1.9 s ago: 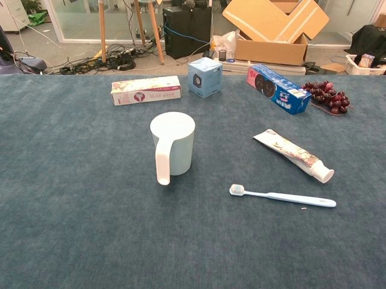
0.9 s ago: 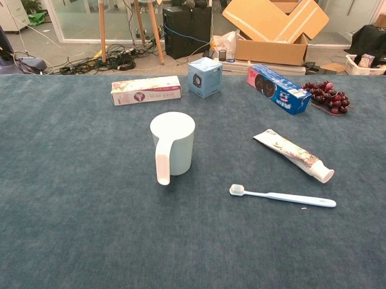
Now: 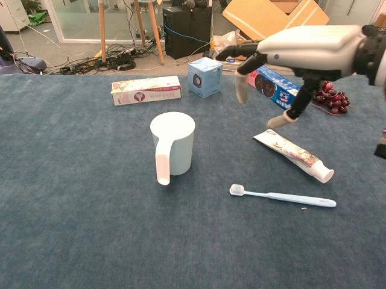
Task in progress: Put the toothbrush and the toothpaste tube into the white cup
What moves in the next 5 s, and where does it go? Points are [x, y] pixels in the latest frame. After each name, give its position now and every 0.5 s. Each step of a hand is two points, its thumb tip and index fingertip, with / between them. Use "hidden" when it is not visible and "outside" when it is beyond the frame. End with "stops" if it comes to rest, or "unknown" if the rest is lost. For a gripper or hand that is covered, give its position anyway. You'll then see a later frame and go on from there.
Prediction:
white cup with handle: [173, 146] [173, 146] [173, 146] [173, 146] [171, 145] [176, 144] [184, 142] [197, 142] [225, 158] [236, 197] [259, 213]
five-fingered robot hand: [268, 125]/[243, 102] [227, 141]/[195, 115] [207, 146]/[176, 121] [190, 147]/[166, 126] [185, 145]/[172, 132] [189, 145]/[183, 135] [196, 144]/[192, 133] [213, 145]/[207, 134] [249, 164]/[242, 151] [261, 205]/[254, 193] [285, 221]/[278, 210]

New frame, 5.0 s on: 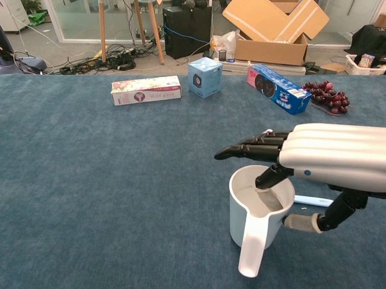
white cup with handle: [259, 213] [267, 217] [273, 220] stops
five-fingered robot hand: [285, 221]/[278, 210] [302, 230]/[271, 207] [315, 205]/[272, 173] [321, 161]/[288, 129] [321, 173]/[296, 149] [311, 192]/[289, 169] [305, 201]/[285, 181] [301, 204]/[284, 188] [295, 203]/[283, 191] [294, 202]/[285, 193] [294, 202]/[288, 193]

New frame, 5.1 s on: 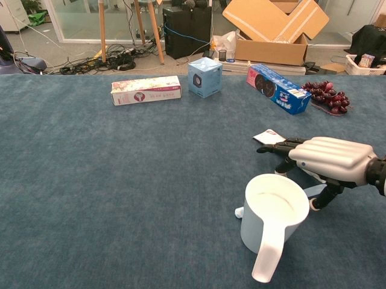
light blue toothbrush: [282, 199] [282, 187] [285, 165] [310, 134] [335, 119] [339, 140] [331, 151] [308, 164] [294, 170] [286, 176] [283, 184]
five-fingered robot hand: [294, 202]/[289, 193] [294, 190]/[288, 179] [298, 168]/[291, 158] [324, 137]/[317, 127] [352, 120]/[343, 111] [360, 136]/[348, 127] [349, 147]/[337, 138] [327, 155]/[314, 147] [308, 162]/[298, 156] [296, 170]/[282, 162] [288, 171]/[252, 157]

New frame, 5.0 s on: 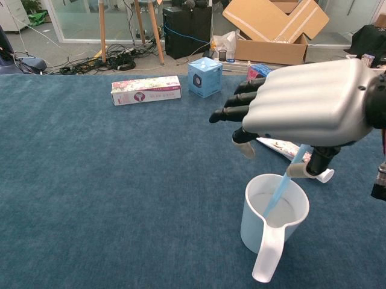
toothpaste tube: [294, 155] [294, 155] [294, 155] [294, 155] [294, 155] [294, 155] [287, 157] [272, 158] [278, 160] stops
five-fingered robot hand: [288, 171]/[252, 157] [305, 114]/[271, 96] [376, 108]/[346, 90] [385, 151]/[364, 128] [385, 151]/[356, 148] [361, 152]/[329, 160] [334, 164]/[305, 176] [312, 159]/[282, 175] [334, 134]/[311, 152] [318, 154]/[296, 141] [299, 160]/[274, 148]

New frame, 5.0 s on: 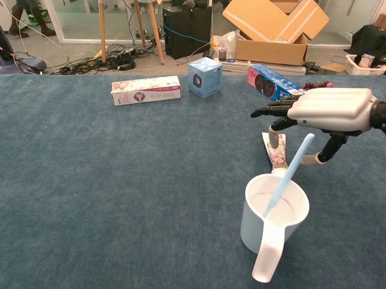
toothpaste tube: [278, 160] [278, 160] [278, 160] [278, 160] [278, 160] [278, 160] [284, 156] [286, 138] [296, 110] [300, 76] [295, 49]
five-fingered robot hand: [299, 160]/[274, 148] [303, 154]/[268, 139] [300, 156]/[259, 141] [294, 163]/[251, 150] [291, 169]/[255, 160] [289, 172]/[267, 166] [289, 167]/[274, 161] [294, 144]/[278, 134] [302, 110]/[294, 102] [306, 74]/[301, 67] [307, 40]/[300, 33]

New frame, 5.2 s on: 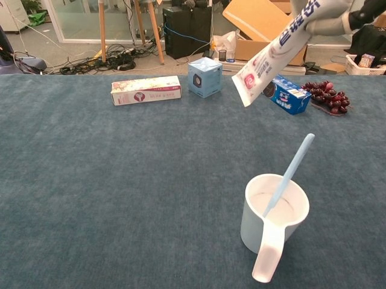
white cup with handle: [273, 220] [273, 220] [273, 220] [273, 220] [273, 220] [273, 220] [273, 220] [274, 221] [275, 223] [277, 225] [280, 227]
toothpaste tube: [293, 40] [284, 51] [289, 72] [312, 102] [320, 129] [313, 145] [302, 161] [296, 175] [291, 184] [289, 189] [288, 190]
five-fingered robot hand: [308, 28]/[300, 19] [297, 38]/[287, 29] [299, 61]/[287, 53] [320, 92]/[306, 88] [328, 119]/[313, 115] [320, 137]/[306, 132] [309, 153]/[297, 148] [302, 168]/[291, 163] [296, 179]/[286, 174] [294, 186]/[283, 180] [293, 188]/[282, 181]

